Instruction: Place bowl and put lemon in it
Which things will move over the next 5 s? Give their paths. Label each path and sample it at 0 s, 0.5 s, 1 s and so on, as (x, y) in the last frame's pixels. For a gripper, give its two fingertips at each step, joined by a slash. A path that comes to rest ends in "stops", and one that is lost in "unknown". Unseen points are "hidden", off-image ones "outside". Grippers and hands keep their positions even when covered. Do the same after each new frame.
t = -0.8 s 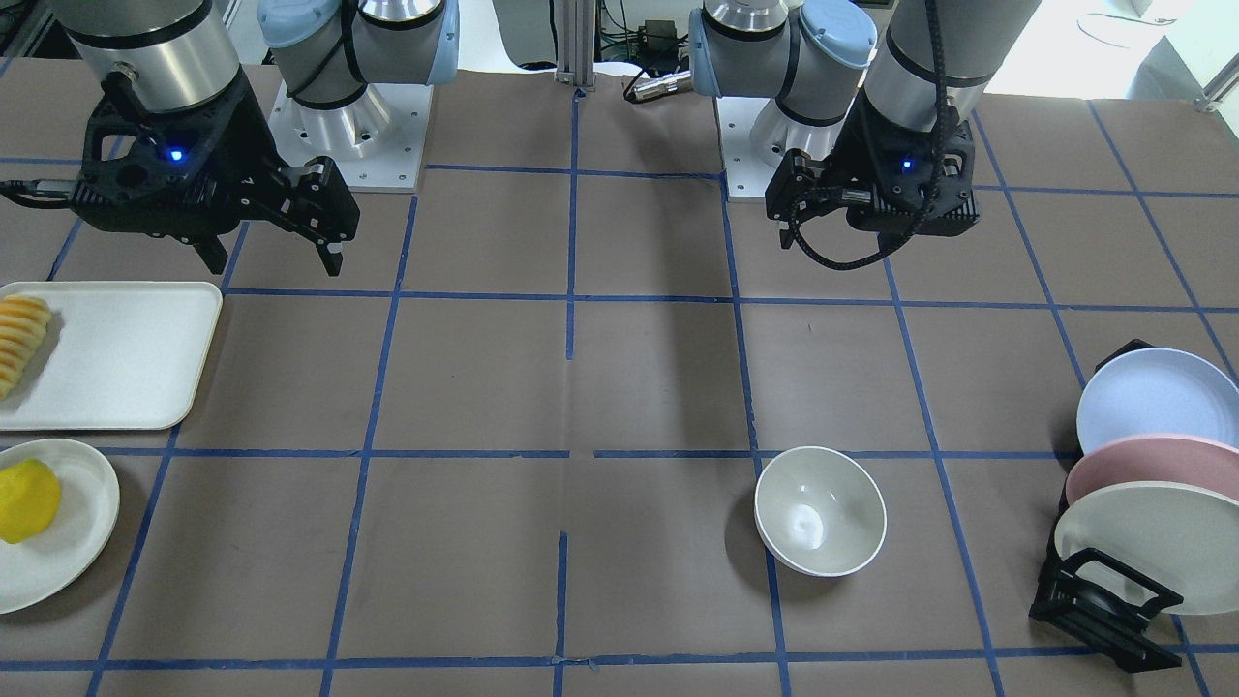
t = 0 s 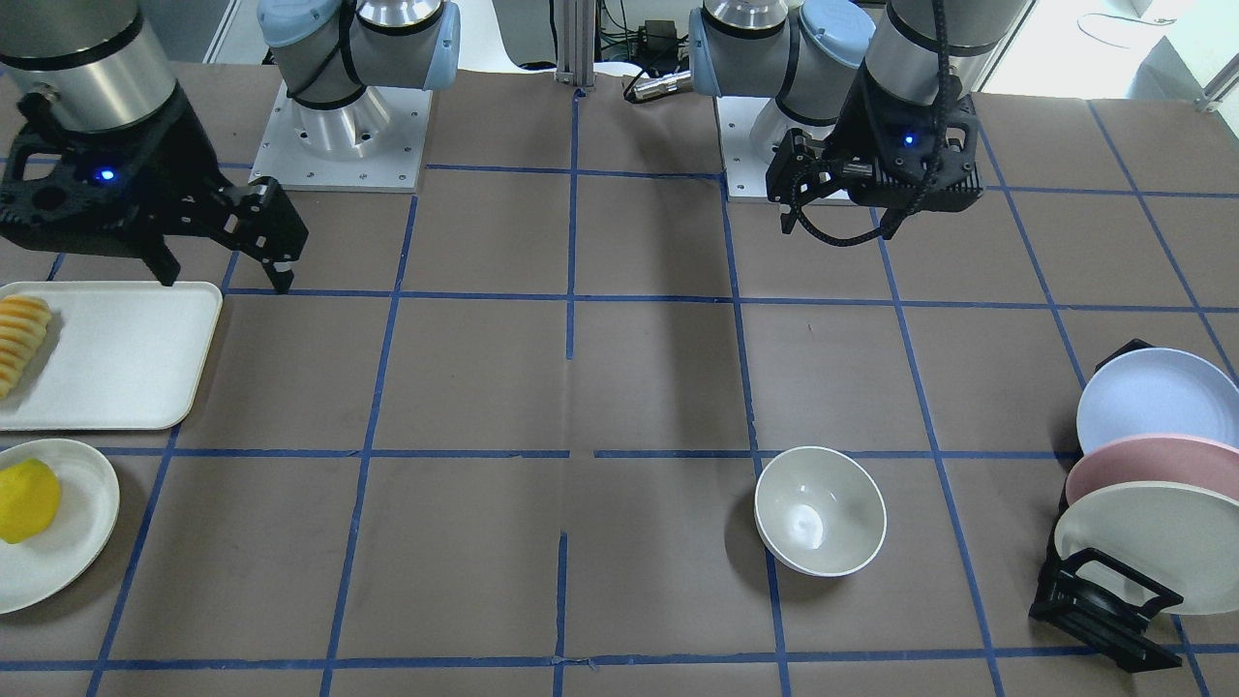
white bowl: (819, 511) (819, 511) (819, 511) (819, 511) (819, 511) (819, 511) (817, 519) (814, 537) (756, 521) (648, 473) (605, 455)
yellow lemon: (25, 500) (25, 500) (25, 500) (25, 500) (20, 492) (8, 473) (36, 425) (110, 343) (198, 302) (300, 299) (325, 305)
robot's left gripper: (878, 235)/(788, 230) (890, 234)/(799, 231) (916, 247)/(825, 248) (976, 339)/(890, 350) (966, 462)/(887, 475) (929, 506)/(857, 518) (899, 522)/(836, 532) (856, 536)/(853, 536) (854, 533)/(854, 533) (718, 481)/(718, 481) (647, 455)/(647, 455)
robot's right gripper: (284, 287)/(181, 281) (120, 308)/(17, 291) (33, 396)/outside (36, 496)/outside (70, 500)/outside (55, 496)/(6, 497) (25, 416)/outside (118, 318)/(56, 314) (267, 297)/(206, 290) (350, 300)/(294, 287) (373, 307)/(318, 294)

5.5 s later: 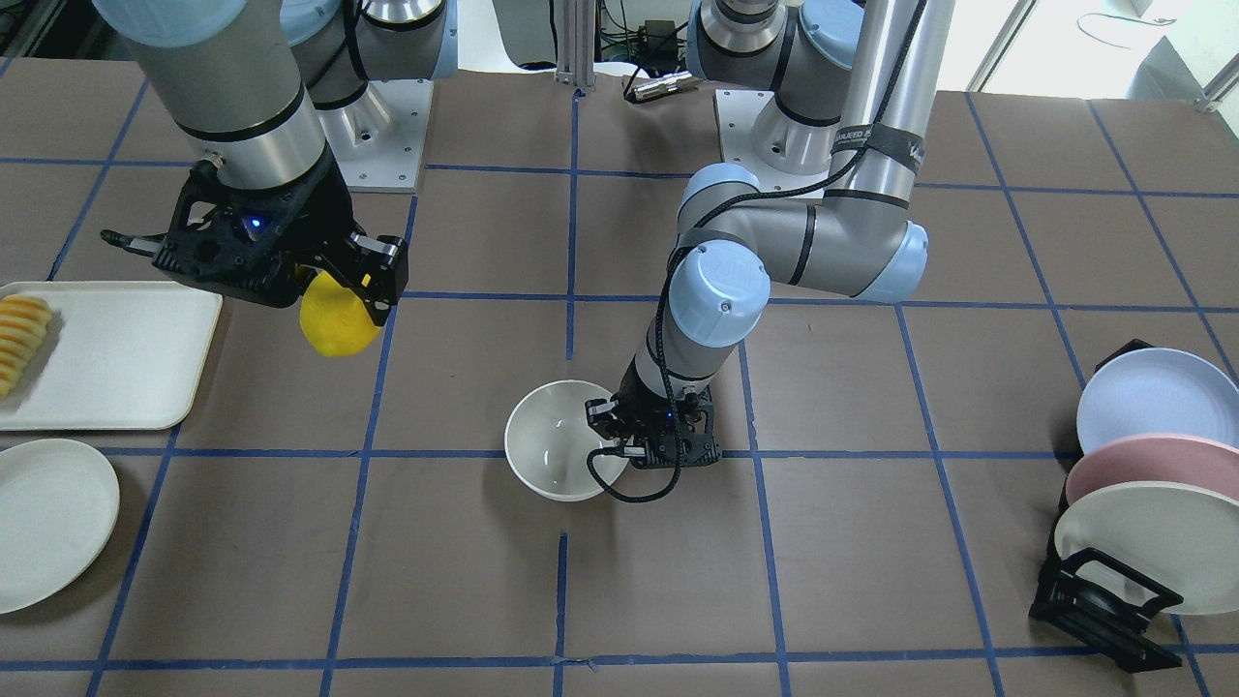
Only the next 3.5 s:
yellow lemon: (339, 314) (417, 360) (495, 406) (573, 453) stops
robot's left gripper: (624, 445)/(624, 445) (669, 442)/(611, 445) (799, 413)/(713, 417) (869, 326)/(775, 330) (883, 260)/(790, 262) (900, 253)/(808, 255) (907, 242)/(814, 244) (905, 241)/(813, 243)
robot's right gripper: (383, 317)/(328, 304) (453, 352)/(399, 343) (557, 409)/(507, 406) (600, 450)/(556, 448) (607, 447)/(554, 448) (552, 365)/(467, 361) (385, 265)/(290, 257) (354, 244)/(258, 239)

